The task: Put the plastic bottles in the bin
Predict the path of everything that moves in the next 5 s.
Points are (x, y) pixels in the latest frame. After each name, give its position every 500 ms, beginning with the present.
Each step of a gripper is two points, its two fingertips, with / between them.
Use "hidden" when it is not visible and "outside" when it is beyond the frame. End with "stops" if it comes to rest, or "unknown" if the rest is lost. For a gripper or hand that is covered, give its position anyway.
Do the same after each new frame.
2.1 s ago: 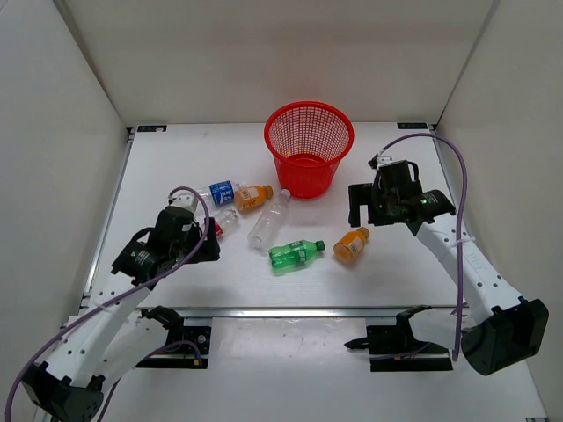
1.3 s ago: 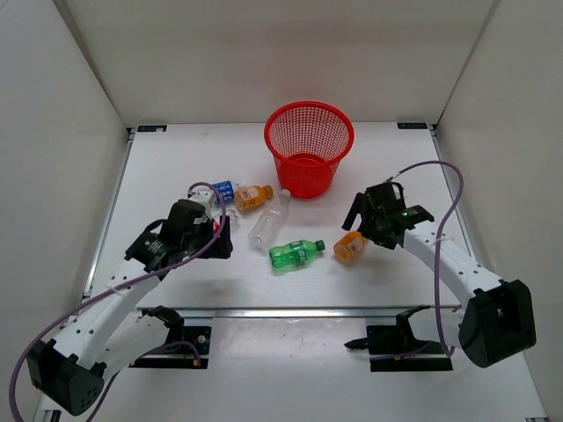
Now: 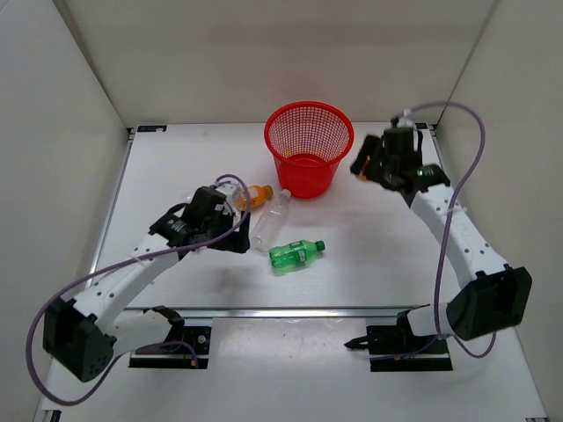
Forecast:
orange juice bottle: (369, 165) (311, 126) (303, 166) (302, 171) (303, 175) (303, 175) (303, 175) (303, 174) (303, 172) stops
green soda bottle: (296, 254) (296, 254) (296, 254) (298, 253) (303, 208) (305, 123) (307, 140) (320, 158) (316, 167) stops
clear unlabelled bottle: (269, 221) (269, 221) (269, 221) (269, 221) (268, 222) (268, 222) (268, 222) (268, 222) (268, 222) (271, 220) (294, 172)
robot's left gripper: (221, 240)/(249, 245) (234, 235)/(259, 244) (263, 229)/(285, 243) (287, 247)/(303, 265) (300, 231)/(314, 244) (295, 102)/(318, 106) (296, 123)/(324, 125) (227, 176)/(258, 175) (173, 243)/(203, 236) (176, 249)/(207, 242) (184, 242)/(214, 236)
robot's right gripper: (352, 168)/(372, 175) (296, 128)/(317, 126) (322, 131)/(355, 129) (400, 194)/(433, 208) (401, 216)/(431, 232) (384, 230)/(413, 243) (357, 232)/(388, 239) (297, 225)/(328, 223) (253, 219)/(283, 220) (265, 227)/(280, 228) (269, 198)/(287, 191)

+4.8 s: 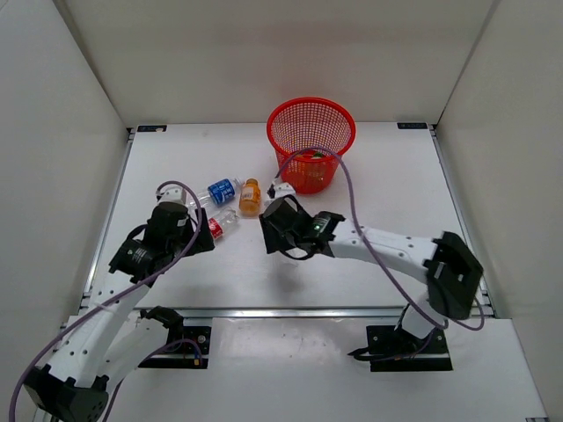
clear unlabelled bottle: (277, 220) (317, 106) (316, 115) (310, 133) (308, 142) stops
red-label bottle: (216, 228) (216, 228) (216, 228) (224, 223) (225, 216) (233, 214) (237, 214) (239, 214) (236, 204) (291, 124) (296, 135)
orange juice bottle: (250, 198) (256, 197) (259, 197) (259, 197) (265, 193) stops
robot's left gripper: (181, 243)/(211, 237) (185, 241)/(214, 236) (192, 233)/(220, 232) (203, 227)/(229, 229) (214, 234)/(236, 238) (230, 211)/(231, 211) (223, 213)/(249, 215) (229, 219)/(252, 221) (228, 210)/(248, 212) (287, 108)/(308, 111) (297, 129)/(322, 131)
robot's right gripper: (269, 240)/(287, 235) (305, 113)/(324, 108) (300, 123)/(326, 114) (321, 136)/(351, 128) (374, 186)/(405, 188) (383, 199)/(413, 205) (381, 207)/(411, 213) (381, 215)/(410, 223) (380, 219)/(410, 227) (375, 221)/(404, 228) (351, 230)/(381, 229)

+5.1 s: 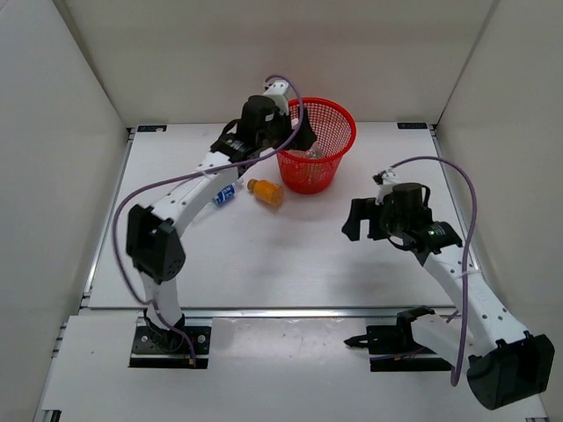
orange juice bottle: (267, 192) (267, 192) (266, 192) (265, 189) (260, 179) (282, 157) (320, 148) (330, 147) stops
blue-label water bottle: (214, 195) (214, 195) (214, 195) (214, 195) (214, 195) (214, 195) (214, 195) (216, 194) (216, 177) (238, 139) (306, 111)
robot's left gripper: (288, 134)/(314, 136) (184, 210)/(213, 202) (175, 249)/(204, 239) (175, 252)/(205, 242) (176, 242)/(206, 233) (185, 232)/(214, 225) (190, 193)/(217, 193) (197, 194)/(221, 199) (212, 193)/(225, 196) (235, 115)/(253, 113) (306, 116)/(325, 112)
robot's right gripper: (343, 229)/(372, 224) (281, 235)/(299, 209) (255, 203)/(267, 176) (267, 205)/(277, 184) (266, 209)/(274, 192) (311, 124)/(330, 113) (316, 130)/(344, 119) (344, 146)/(374, 137) (375, 172)/(406, 172) (392, 189)/(423, 193) (390, 194)/(423, 198)

